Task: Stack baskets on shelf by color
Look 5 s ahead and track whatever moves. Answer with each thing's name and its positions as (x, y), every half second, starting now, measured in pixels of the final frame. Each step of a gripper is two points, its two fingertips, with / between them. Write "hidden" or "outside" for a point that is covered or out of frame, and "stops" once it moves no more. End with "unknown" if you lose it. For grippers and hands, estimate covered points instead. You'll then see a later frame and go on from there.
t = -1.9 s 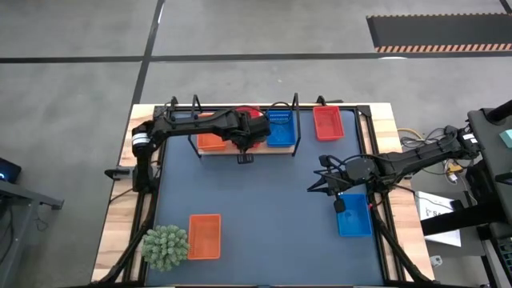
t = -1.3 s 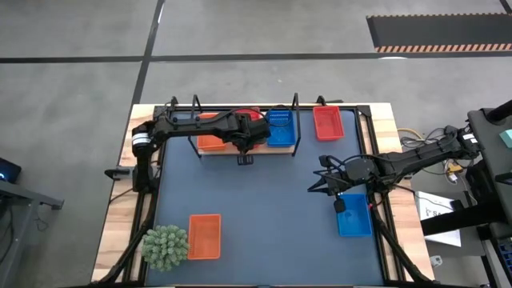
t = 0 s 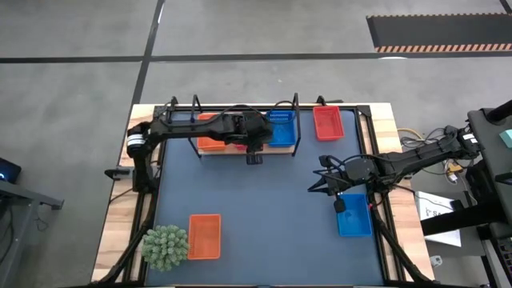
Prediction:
robot's left gripper: (262, 136)/(263, 141) (254, 124)/(254, 125) (243, 125)/(243, 125) (241, 123)/(241, 124) (238, 123)/(238, 123) (239, 124)/(239, 124) (265, 151)/(265, 151) (269, 195)/(269, 195) (260, 186)/(260, 186) stops
robot's right gripper: (308, 191)/(308, 191) (308, 191)/(308, 191) (308, 191)/(308, 191) (308, 191)/(308, 191) (308, 191)/(308, 191) (308, 191)/(308, 191) (308, 191)/(308, 191) (308, 188)/(308, 188) (312, 205)/(312, 205) (348, 227)/(348, 227) (355, 239)/(354, 230)

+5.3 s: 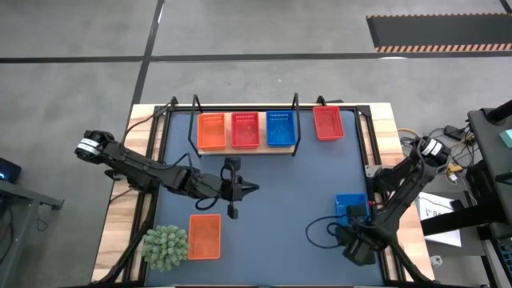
blue plastic basket: (352, 214) (342, 218) (332, 221) (295, 198) (287, 155) (280, 122) (280, 123) (280, 124) stops
robot's right gripper: (356, 244)/(354, 234) (353, 241)/(352, 240) (336, 242)/(336, 242) (300, 220)/(300, 220) (278, 162)/(278, 162) (279, 138)/(279, 138) (279, 140)/(279, 140) (279, 140)/(279, 140) (279, 140)/(279, 139) (276, 138)/(276, 134) (274, 144)/(274, 144)

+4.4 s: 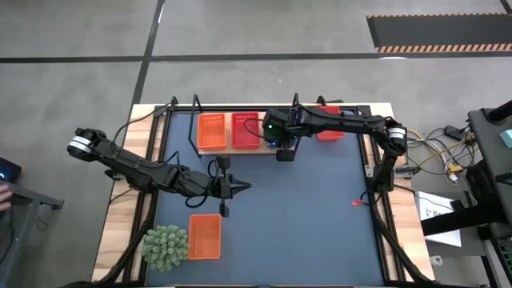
red plastic basket: (328, 122) (328, 122) (328, 122) (328, 122) (328, 122) (328, 122) (328, 122) (327, 122) (334, 113) (343, 102) (319, 99)
robot's right gripper: (278, 140)/(278, 136) (273, 141)/(273, 141) (282, 149)/(282, 149) (306, 143)/(306, 143) (324, 144)/(324, 143) (321, 143)/(323, 135) (324, 139)/(327, 131) (323, 141)/(325, 135) (326, 137)/(326, 137) (330, 118)/(330, 118) (312, 113)/(312, 113)

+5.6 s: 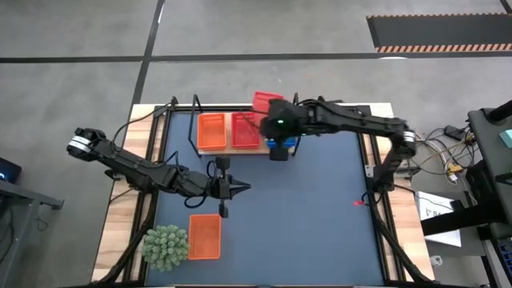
red plastic basket: (266, 111) (248, 123) (245, 122) (246, 126) stops
robot's left gripper: (250, 185)/(250, 185) (245, 191)/(245, 192) (240, 191)/(240, 192) (239, 190)/(239, 191) (239, 191)/(239, 191) (239, 191)/(239, 191) (239, 191)/(239, 191) (244, 190)/(244, 190) (260, 177)/(260, 177) (261, 150)/(261, 150) (257, 145)/(257, 146)
robot's right gripper: (266, 132)/(266, 132) (244, 143)/(244, 143) (241, 136)/(241, 136) (242, 139)/(242, 138) (250, 143)/(250, 138) (264, 158)/(264, 157) (270, 178)/(270, 177) (280, 182)/(280, 180) (293, 175)/(293, 174) (306, 172)/(306, 171) (309, 171)/(309, 170)

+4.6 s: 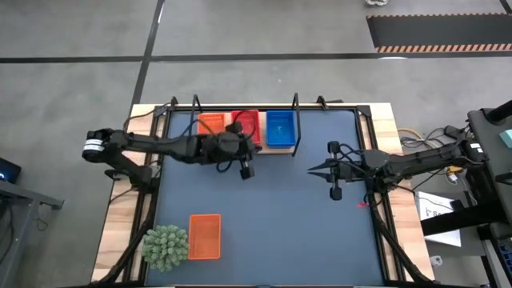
robot's left gripper: (262, 147)/(262, 147) (257, 145)/(258, 147) (258, 140)/(259, 146) (258, 142)/(258, 145) (257, 143)/(258, 145) (258, 141)/(258, 144) (262, 149)/(262, 152) (253, 210)/(254, 214) (224, 253)/(225, 256) (208, 268)/(209, 269) (205, 263)/(205, 267)

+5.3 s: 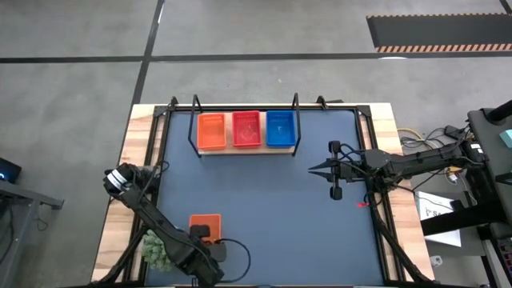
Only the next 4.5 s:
orange plastic basket: (204, 236) (204, 236) (208, 235) (215, 221) (224, 183) (226, 141) (217, 125) (213, 124) stops
robot's left gripper: (206, 259)/(206, 266) (207, 257)/(206, 264) (207, 261)/(207, 262) (220, 249)/(220, 249) (223, 207)/(223, 207) (225, 163)/(225, 163) (216, 141)/(216, 141) stops

